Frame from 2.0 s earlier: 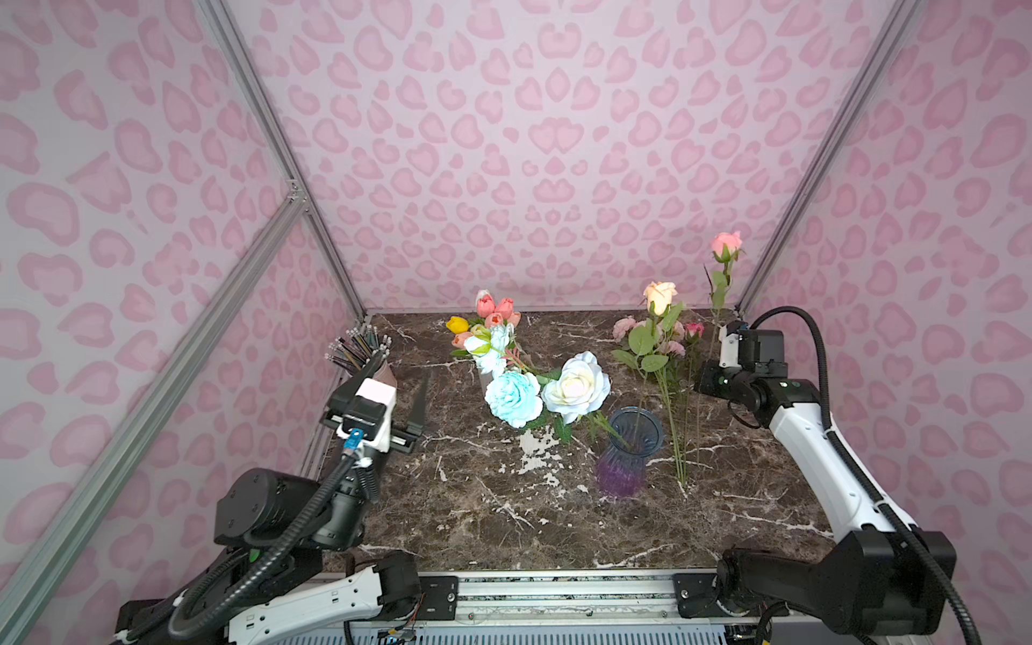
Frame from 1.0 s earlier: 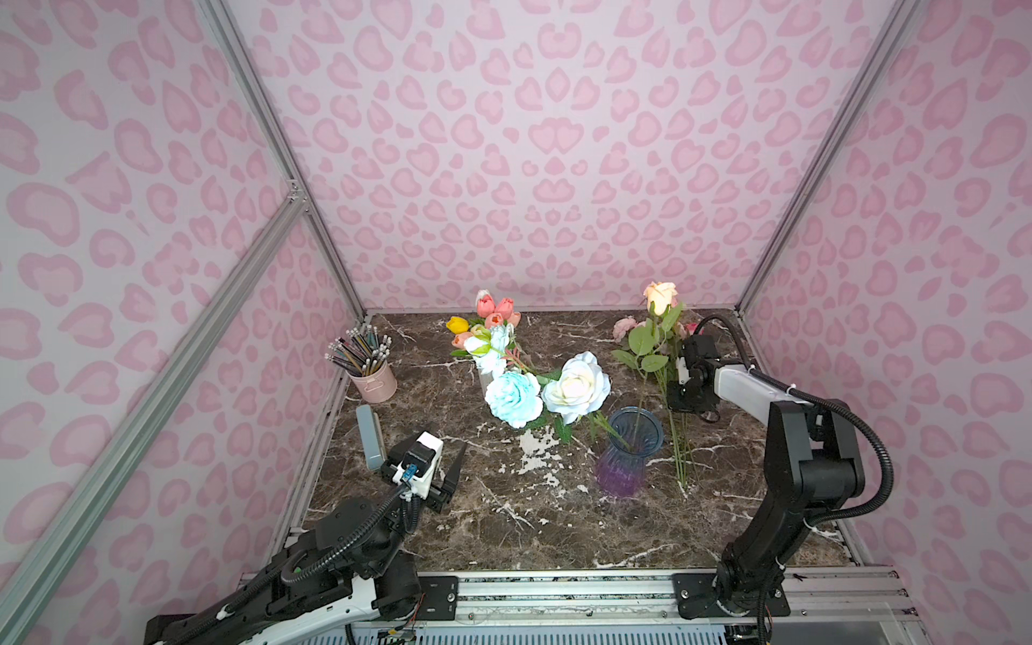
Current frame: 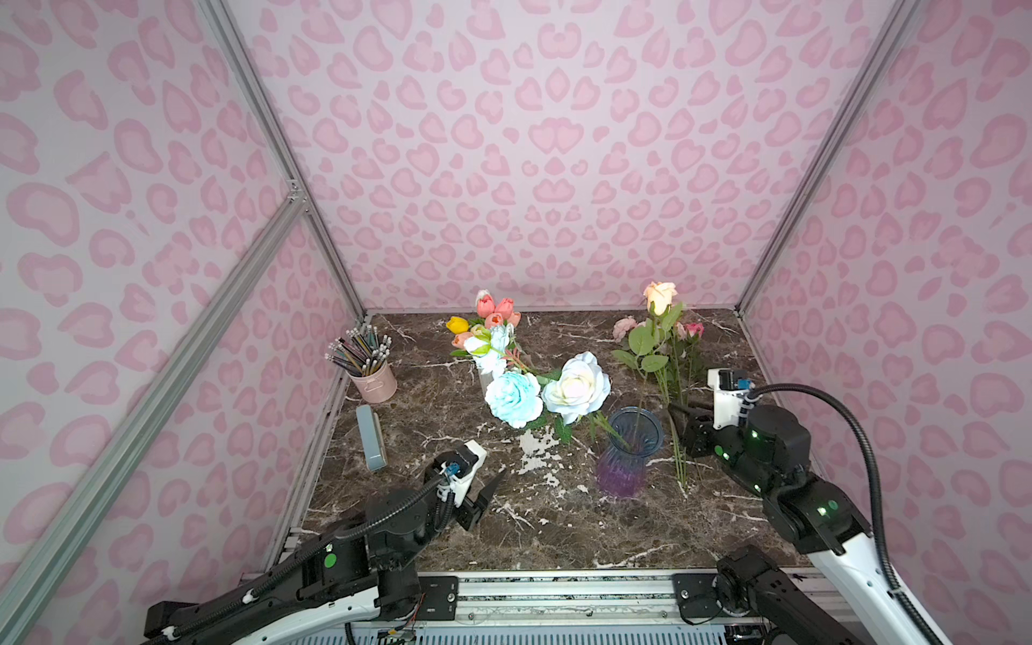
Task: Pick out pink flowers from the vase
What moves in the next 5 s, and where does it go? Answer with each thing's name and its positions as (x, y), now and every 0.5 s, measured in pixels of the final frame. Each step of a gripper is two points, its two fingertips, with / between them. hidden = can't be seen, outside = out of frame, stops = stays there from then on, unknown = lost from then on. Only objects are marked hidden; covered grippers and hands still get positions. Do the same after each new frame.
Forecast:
light blue flower bunch: (543, 387) (543, 387) (543, 387) (543, 387) (548, 456) (583, 457) (618, 458) (639, 458) stops
peach rose: (650, 343) (650, 343) (650, 343) (650, 343) (585, 343) (589, 342) stops
robot's left gripper: (480, 446)/(505, 469) (500, 455)/(523, 478) (489, 449)/(514, 471) (484, 447)/(509, 469) (484, 447)/(509, 468) (487, 446)/(512, 467) (477, 439)/(504, 458) (472, 438)/(499, 456) stops
robot's right gripper: (664, 408)/(681, 406) (667, 443)/(677, 448) (652, 448)/(660, 460) (634, 449)/(639, 457) (632, 433)/(635, 439) (638, 424)/(642, 430) (658, 406)/(668, 420) (639, 461)/(658, 468) (609, 478)/(645, 466) (620, 463)/(651, 456) (612, 465)/(641, 454)

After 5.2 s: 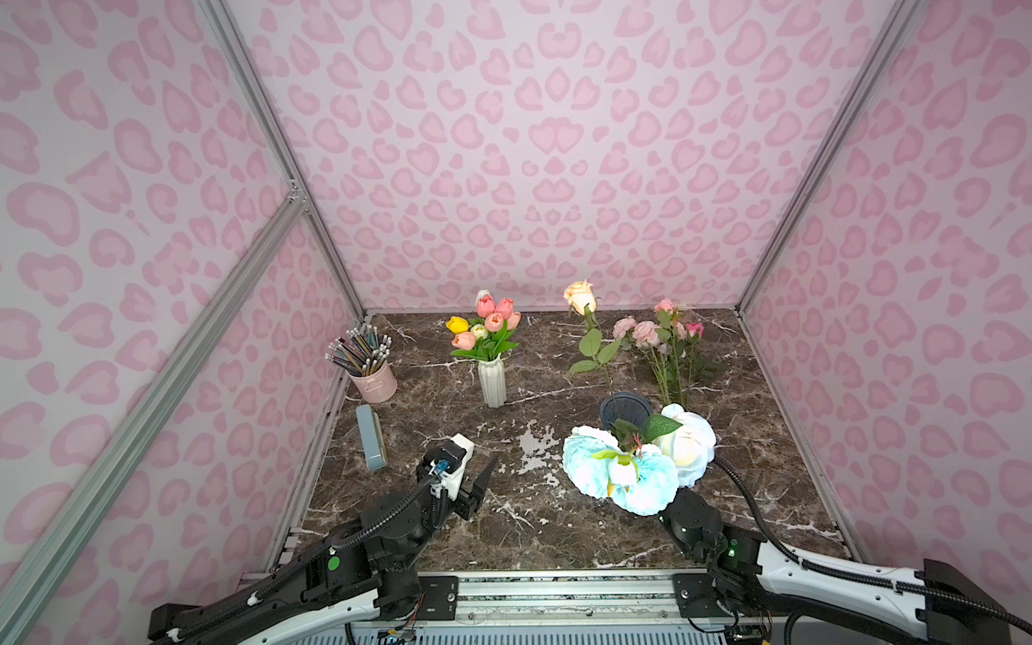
purple-blue glass vase: (622, 435) (614, 419) (607, 386) (600, 352) (595, 332) stops
light blue flower bunch: (639, 458) (619, 427) (594, 368) (568, 309) (553, 276) stops
peach rose: (595, 340) (587, 324) (584, 292) (582, 260) (580, 240) stops
pale pink tulip: (477, 355) (477, 355) (477, 355) (477, 355) (477, 355) (478, 354) (480, 352) (479, 349) (474, 346) (470, 341) (458, 327)
robot's left gripper: (469, 436)/(497, 455) (470, 436)/(498, 455) (468, 436)/(497, 454) (464, 435)/(492, 452) (459, 405)/(484, 411) (478, 358)/(485, 361) (475, 339)/(481, 341) (470, 338)/(477, 340) (464, 332)/(470, 333) (462, 329)/(463, 329) (447, 312)/(449, 313)
robot's right gripper: (611, 464)/(640, 454) (602, 441)/(630, 435) (590, 378)/(616, 377) (580, 343)/(604, 344) (555, 369)/(589, 358) (537, 435)/(553, 416) (535, 431)/(549, 413) (532, 432)/(545, 414) (529, 432)/(541, 416) stops

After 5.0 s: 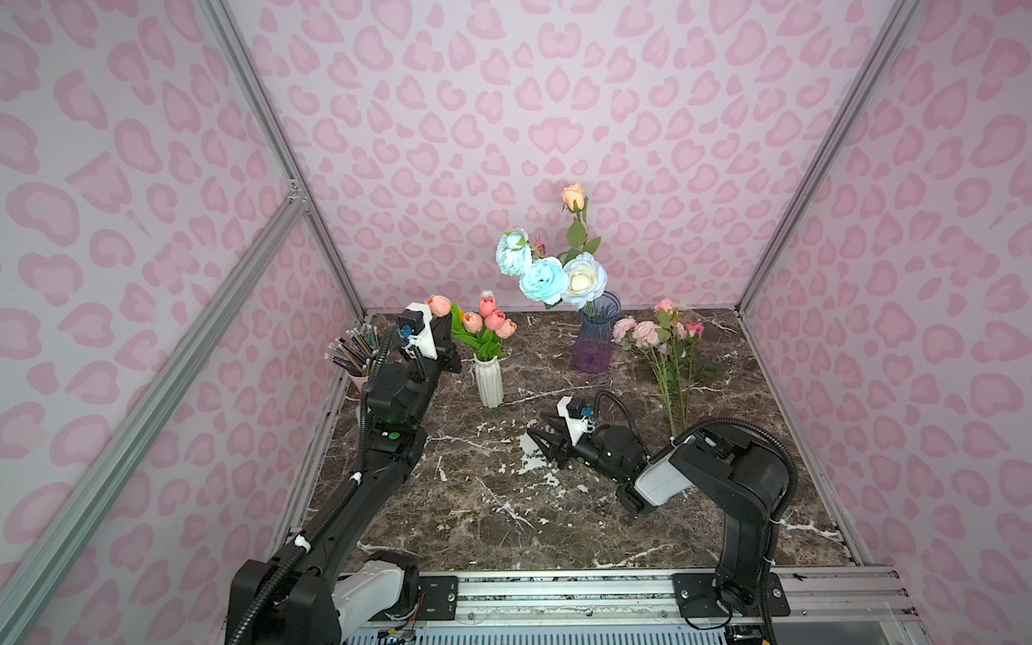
pale pink tulip: (458, 327) (410, 301) (414, 337) (490, 408) (514, 427) (540, 399) (557, 388) (554, 401) (552, 413) stops
robot's left gripper: (448, 312)/(449, 313) (402, 282)/(404, 283) (403, 332)/(405, 332) (497, 407)/(498, 408) (512, 418)/(512, 420) (501, 409)/(513, 431) (481, 433)/(501, 451) (474, 435)/(495, 454) (475, 436)/(496, 455) (464, 427)/(487, 443) (462, 373)/(478, 380)
robot's right gripper: (526, 435)/(536, 420) (527, 438)/(537, 422) (531, 442)/(545, 417) (562, 470)/(575, 433) (544, 479)/(548, 460) (551, 467)/(551, 466) (560, 446)/(560, 446) (535, 460)/(536, 460) (539, 462)/(542, 463) (542, 449)/(552, 449) (547, 463)/(555, 456)

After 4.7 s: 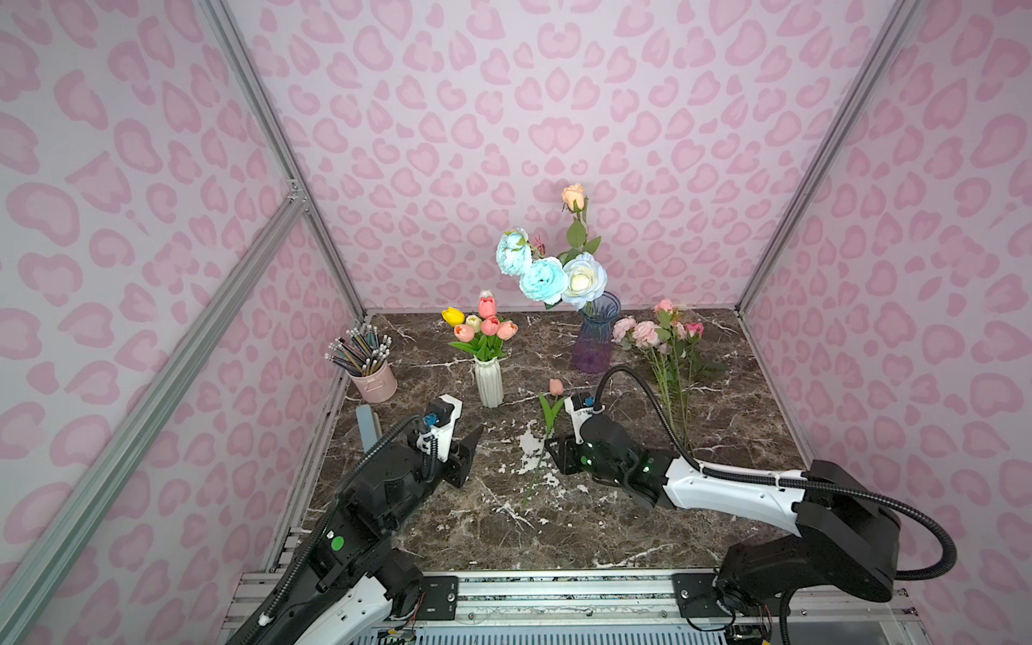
pale pink tulip: (476, 350) (476, 350) (477, 350) (479, 346) (459, 336) (434, 325) (447, 347) (492, 388) (510, 399) (537, 382) (577, 394)
robot's left gripper: (461, 414)/(482, 425) (468, 357)/(482, 362) (465, 340)/(477, 344) (472, 334)/(474, 335) (459, 320)/(460, 320) (429, 299)/(431, 299) (437, 334)/(438, 335) (500, 383)/(501, 384) (510, 392)/(511, 393) (507, 385)/(520, 406) (493, 417)/(511, 437)
robot's right gripper: (542, 448)/(552, 446) (544, 472)/(551, 462) (540, 469)/(546, 457) (541, 467)/(547, 456) (541, 466)/(547, 456) (542, 465)/(548, 455) (536, 450)/(544, 433) (532, 459)/(543, 426) (531, 442)/(537, 426) (538, 439)/(538, 439) (564, 456)/(565, 456)

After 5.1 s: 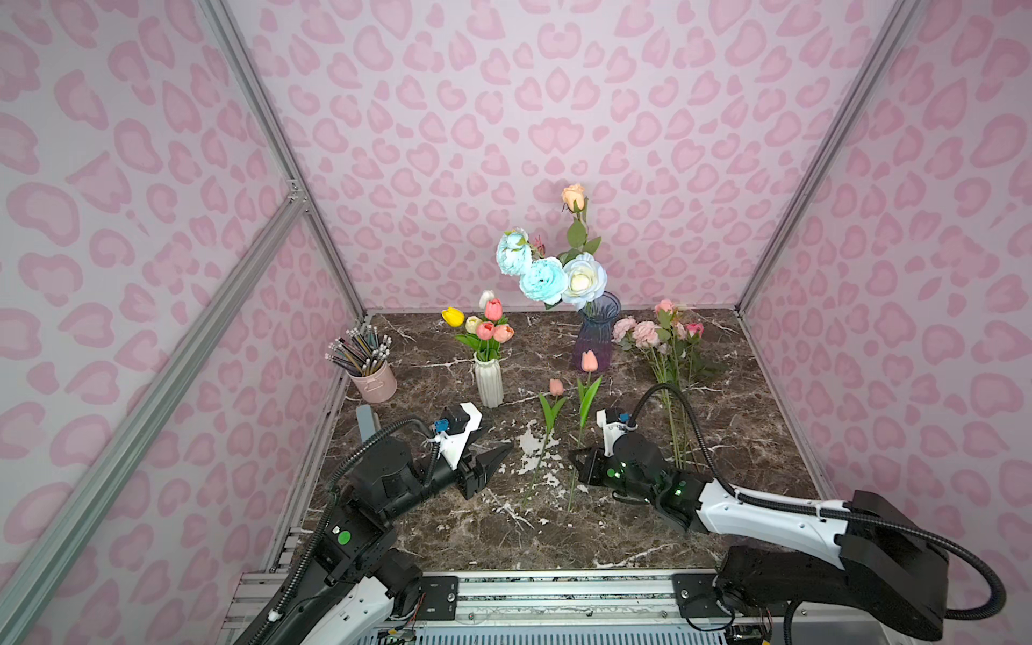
pale pink tulip: (585, 398) (567, 402) (548, 406) (537, 408) stops
robot's left gripper: (494, 422)/(512, 443) (497, 429)/(514, 451) (496, 431)/(513, 454) (494, 430)/(512, 453) (465, 413)/(487, 427) (477, 376)/(496, 386) (485, 348)/(496, 356) (484, 334)/(490, 338) (479, 333)/(483, 335) (472, 342)/(480, 346) (464, 340)/(473, 343)
robot's right gripper: (566, 459)/(566, 459) (550, 464)/(550, 465) (544, 451)/(545, 451) (545, 453)/(552, 456) (538, 447)/(545, 446) (540, 460)/(546, 452) (532, 462)/(536, 452) stops

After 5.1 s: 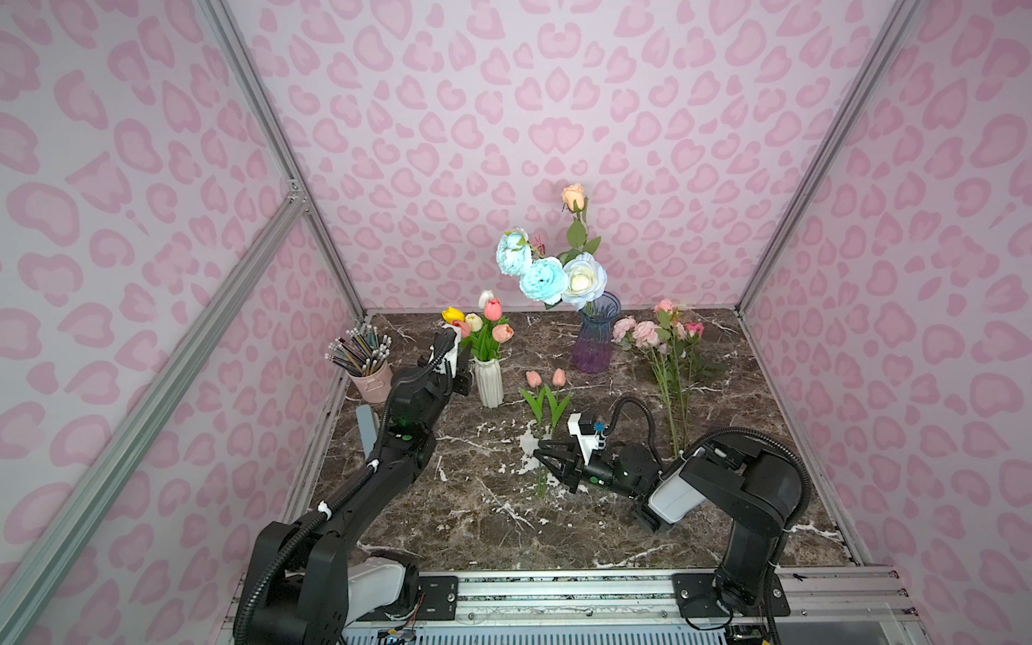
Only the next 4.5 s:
coral pink tulip: (479, 348) (479, 348) (478, 347) (471, 334) (457, 324) (444, 317) (458, 361) (497, 418) (510, 420) (567, 382)
robot's left gripper: (461, 339)/(472, 343) (462, 329)/(476, 334) (468, 330)/(470, 330) (454, 308)/(455, 308) (441, 309)/(443, 309) (428, 293)/(430, 294) (459, 363)/(461, 364) (503, 411)/(504, 413) (506, 417)/(508, 422) (491, 407)/(512, 433)
robot's right gripper: (533, 457)/(536, 449) (533, 457)/(536, 450) (532, 456)/(535, 449) (531, 455)/(534, 449) (530, 457)/(533, 451) (527, 458)/(529, 452) (540, 445)/(544, 432) (535, 465)/(539, 439) (533, 461)/(533, 459) (563, 445)/(563, 444)

